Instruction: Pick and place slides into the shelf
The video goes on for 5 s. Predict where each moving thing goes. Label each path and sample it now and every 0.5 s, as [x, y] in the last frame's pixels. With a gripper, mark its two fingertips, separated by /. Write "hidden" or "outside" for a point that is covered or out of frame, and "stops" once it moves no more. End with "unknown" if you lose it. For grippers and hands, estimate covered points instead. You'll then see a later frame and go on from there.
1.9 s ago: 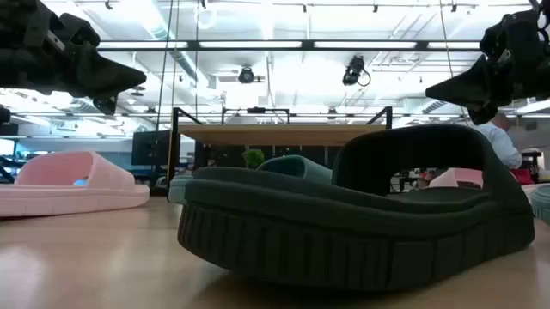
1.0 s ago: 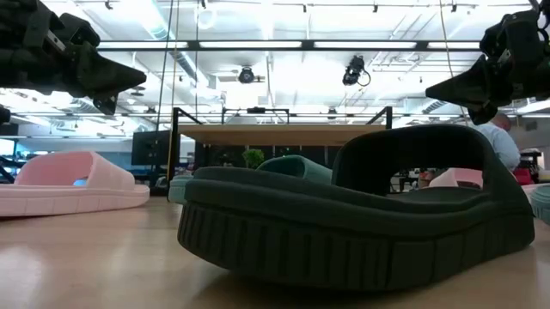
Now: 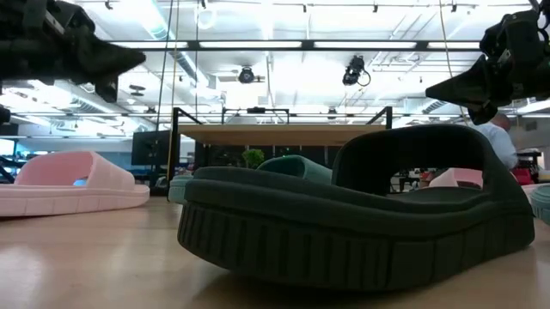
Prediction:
pink slide sandal: [67, 187] [67, 187] [67, 187] [67, 187] [68, 187] [73, 188] [85, 157] [115, 43] [203, 68] [221, 104] [207, 116]
wooden shelf with black frame: [282, 153] [282, 153] [282, 153] [282, 153] [282, 153] [282, 153] [282, 153] [282, 153] [282, 153] [279, 153] [267, 153]
robot's left gripper: [144, 55]/[143, 54] [124, 23]/[116, 16] [157, 72]/[144, 60] [94, 90]/[80, 83] [84, 147]/[63, 149] [101, 158]/[88, 168] [110, 176]/[109, 178] [162, 58]/[162, 58] [221, 64]/[221, 65] [225, 115]/[225, 115] [215, 116]/[215, 117]
robot's right gripper: [426, 95]/[426, 95] [426, 95]/[426, 95] [424, 72]/[424, 73] [439, 26]/[438, 27] [436, 76]/[429, 84] [432, 90]/[425, 96] [431, 85]/[423, 91] [430, 83]/[422, 90] [427, 77]/[419, 83] stops

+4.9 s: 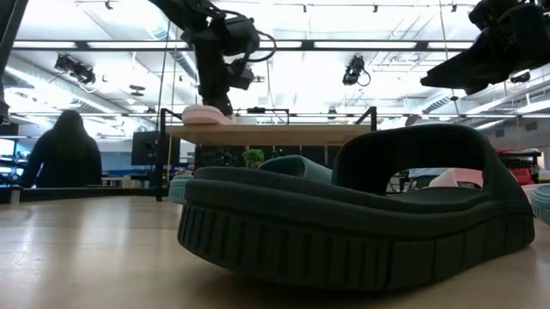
pink slide sandal: [208, 116] [205, 115] [202, 114] [195, 114] [195, 114] [195, 114] [195, 114] [195, 114] [195, 114] [195, 114] [130, 113]
pink slide sandal: [477, 189] [477, 189] [477, 189] [477, 189] [477, 189] [477, 189] [477, 189] [477, 189] [477, 189] [465, 168] [387, 39]
wooden shelf with black frame: [268, 153] [265, 153] [262, 153] [260, 153] [260, 153] [260, 153] [260, 153] [260, 153] [260, 153] [260, 153] [198, 145]
teal slide sandal: [253, 185] [253, 185] [253, 185] [253, 185] [253, 185] [253, 185] [253, 185] [253, 185] [253, 185] [253, 185] [223, 186]
robot's left gripper: [218, 117]/[218, 118] [212, 114]/[213, 114] [211, 112]/[211, 113] [204, 113]/[204, 116] [206, 109]/[205, 118] [208, 90]/[206, 103] [227, 6]/[232, 17] outside outside outside outside
robot's right gripper: [426, 77]/[420, 84] [426, 76]/[420, 84] [426, 76]/[420, 84] [426, 76]/[420, 84] [426, 90]/[419, 96] [448, 136]/[440, 137] [436, 91]/[427, 101] [482, 160]/[475, 151] [467, 176]/[462, 161] [456, 170]/[456, 169] [351, 17]/[351, 17]

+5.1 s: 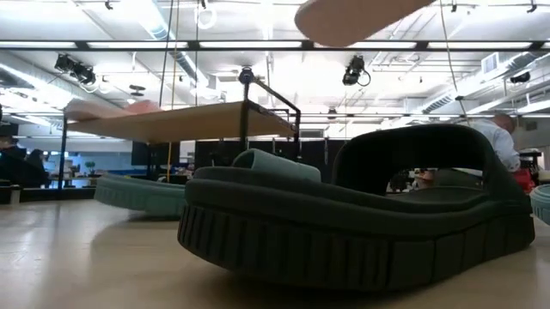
pink slide sandal: [113, 112] [115, 112] [115, 112] [115, 112] [115, 112] [123, 113] [133, 114] stops
pink slide sandal: [368, 9] [370, 25] [341, 18] [343, 18] [344, 18] [344, 18] [349, 14] [350, 14] [329, 25] [295, 43] [257, 68]
wooden shelf with black frame: [182, 142] [185, 142] [185, 142] [185, 142] [185, 142] [188, 146] [192, 151] stops
robot's left gripper: outside outside [181, 4]/[181, 4] [183, 79]/[183, 79] [189, 102]/[189, 102] [219, 138]/[219, 138] [246, 133]/[247, 133] [257, 130]/[258, 130] [241, 67]/[242, 64] outside outside
robot's right gripper: [349, 3]/[349, 3] [337, 28]/[337, 28] [314, 14]/[314, 14] [315, 14]/[315, 14] [316, 14]/[316, 14] [316, 14]/[316, 13] [326, 7]/[326, 7] [327, 8]/[328, 7] [324, 14]/[325, 14] [288, 38]/[288, 38] [236, 57]/[236, 57]

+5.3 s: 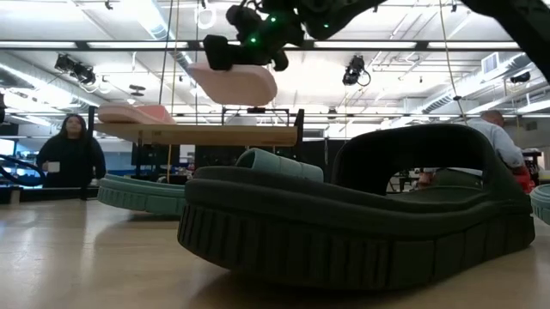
pink slide sandal: [234, 84] [225, 95] [218, 105] [217, 106] [218, 101] [228, 87] [223, 110] [221, 113] stops
robot's right gripper: [227, 71]/[227, 71] [213, 92]/[214, 92] [209, 97]/[212, 97] [203, 99]/[213, 101] [206, 86]/[215, 87] [223, 76]/[232, 78] [211, 90]/[219, 88] [210, 82]/[217, 82] [255, 86]/[256, 86] [257, 113]/[257, 113] [264, 120]/[264, 120]

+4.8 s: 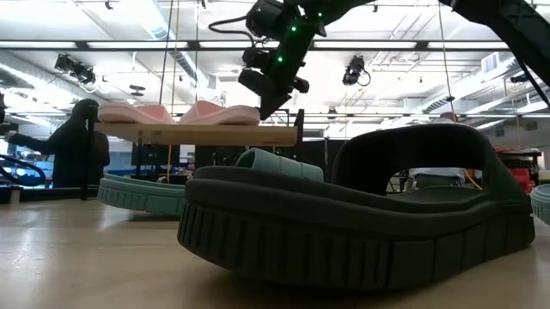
pink slide sandal: [220, 114] [218, 114] [214, 114] [213, 114] [213, 114] [213, 114] [210, 114] [206, 113] [206, 113] [205, 113] [199, 114]
robot's right gripper: [261, 118]/[261, 118] [263, 123]/[263, 123] [238, 110]/[238, 110] [249, 104]/[249, 104] [261, 110]/[261, 110] [251, 114]/[251, 114] [241, 117]/[241, 117] [215, 114]/[215, 114] [229, 106]/[229, 106] [225, 112]/[225, 112] [215, 108]/[215, 108]

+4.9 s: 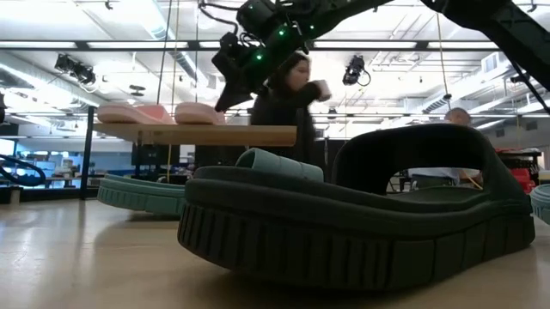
pink slide sandal: [199, 114] [199, 114] [199, 114] [199, 114] [199, 114] [189, 113] [180, 111] [180, 113] [180, 114] [180, 115] [185, 117]
robot's left gripper: outside outside outside outside outside outside outside outside [193, 45]/[192, 48] [194, 98]/[193, 103] [186, 106]/[185, 113]
robot's right gripper: [215, 108]/[215, 108] [208, 109]/[208, 109] [199, 90]/[200, 91] [246, 81]/[246, 81] [235, 119]/[235, 119] [215, 126]/[215, 126] [205, 111]/[205, 111] [218, 87]/[218, 87] [283, 30]/[285, 34] [302, 22]/[304, 26] [304, 30]/[307, 33]

